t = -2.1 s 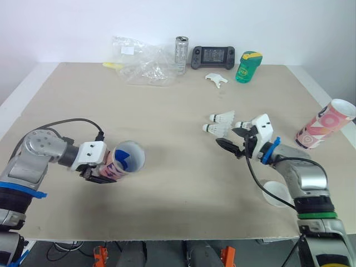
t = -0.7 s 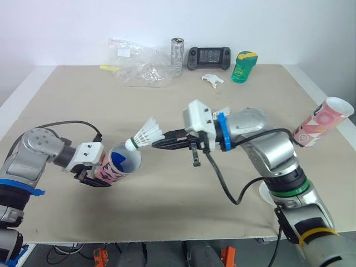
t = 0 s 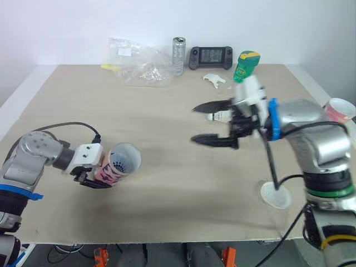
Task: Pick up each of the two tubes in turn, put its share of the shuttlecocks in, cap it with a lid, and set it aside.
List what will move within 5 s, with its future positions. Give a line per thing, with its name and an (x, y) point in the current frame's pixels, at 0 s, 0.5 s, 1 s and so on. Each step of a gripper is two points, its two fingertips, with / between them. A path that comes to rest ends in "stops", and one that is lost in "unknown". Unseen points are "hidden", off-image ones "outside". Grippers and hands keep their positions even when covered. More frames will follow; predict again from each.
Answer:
pink tube with dark purple pattern: (117, 165) (115, 169) (115, 169) (115, 170) (116, 169) (117, 167) (116, 168) (115, 170) (114, 171) stops
white shuttlecock: hidden (245, 126) (246, 125) (249, 124) (190, 137) (141, 149) (127, 160) (120, 165) (120, 167) (120, 170) (121, 170)
white shuttlecock: (220, 116) (218, 116) (218, 116) (218, 116) hidden hidden (218, 116) (218, 116) (218, 116) (216, 116) (187, 120)
left gripper: (112, 186)/(116, 161) (110, 190)/(113, 164) (110, 191)/(113, 165) (110, 192)/(113, 166) (111, 192)/(114, 165) (112, 191)/(115, 165) (111, 192)/(115, 166) (110, 194)/(114, 167) (109, 195)/(113, 168) stops
right gripper: (190, 139)/(192, 110) (253, 133)/(268, 121) (249, 131)/(258, 125) (248, 130)/(251, 127) (195, 144)/(198, 139) (150, 159)/(151, 150) (176, 141)/(178, 122) (214, 125)/(223, 110) (220, 124)/(230, 116) (215, 120)/(218, 118) (192, 128)/(196, 123)

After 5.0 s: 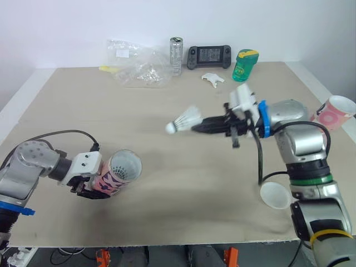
pink tube with dark purple pattern: (116, 173) (117, 172) (118, 171) (118, 169) (118, 168) (120, 167) (140, 159) (157, 157) (168, 160) (174, 161) (174, 162)
white shuttlecock: (185, 121) (157, 141) (129, 162) (125, 160) hidden (126, 157) (142, 149) (158, 148) (169, 151) (175, 153) (175, 153)
round white plastic lid: (275, 194) hidden hidden hidden (278, 197) (280, 199) (281, 200) (279, 198) (276, 195) (262, 188) (221, 163)
left gripper: (111, 197)/(115, 170) (111, 196)/(115, 170) (112, 195)/(116, 169) (115, 193)/(118, 168) (116, 193)/(119, 167) (118, 193)/(120, 167) (145, 184)/(142, 161) (165, 181)/(161, 159) (177, 183)/(172, 161) (182, 184)/(178, 162) (181, 185)/(177, 163)
right gripper: (191, 129)/(195, 123) (170, 145)/(167, 131) (150, 162)/(139, 138) (131, 156)/(127, 148) (122, 162)/(120, 159) (130, 155)/(128, 151) (196, 156)/(191, 143) (238, 167)/(233, 153) (256, 179)/(253, 172) (252, 179)/(250, 175) (212, 153)/(210, 148)

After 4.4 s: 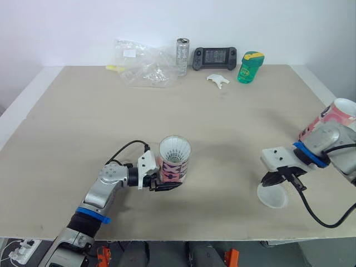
round white plastic lid: (273, 195) (232, 170) (191, 144) (178, 145) (176, 149) (175, 149) (174, 148) (177, 150) (176, 152) (172, 152) (171, 152)
left gripper: (182, 184)/(178, 161) (181, 185)/(177, 162) (179, 187)/(176, 163) (178, 187)/(176, 164) (178, 187)/(176, 164) (178, 187)/(176, 164) (178, 187)/(175, 164) (178, 187)/(175, 164) (177, 188)/(174, 165) (175, 189)/(172, 165) (174, 189)/(171, 166)
right gripper: (263, 186)/(261, 182) (222, 160)/(221, 155) (182, 134)/(180, 129) (169, 135)/(167, 131) (167, 139)/(164, 134) (165, 139)/(162, 134) (164, 138)/(162, 134) (169, 141)/(166, 136) (167, 143)/(161, 132) (162, 146)/(153, 129) (165, 153)/(160, 145)

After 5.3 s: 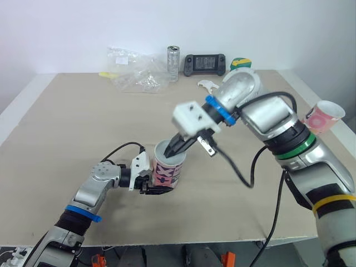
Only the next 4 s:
pink tube with dark purple pattern: (168, 165) (170, 166) (162, 165) (166, 165) (168, 164) (156, 164) (159, 164) (266, 104) (283, 116)
round white plastic lid: (170, 152) (172, 154) (161, 152) (166, 153) (169, 151) (152, 150) (155, 149) (278, 83) (296, 96)
left gripper: (174, 189)/(170, 166) (176, 191)/(172, 167) (162, 192)/(162, 166) (133, 172)/(122, 149) (135, 195)/(122, 167) (138, 191)/(124, 164) (143, 190)/(130, 162) (170, 147)/(157, 126) (179, 144)/(167, 123)
right gripper: (166, 157)/(164, 154) (203, 162)/(190, 131) (202, 181)/(198, 151) (185, 194)/(184, 165) (172, 186)/(173, 159) (158, 186)/(159, 159) (160, 179)/(162, 163) (252, 116)/(271, 108) (267, 124)/(287, 118)

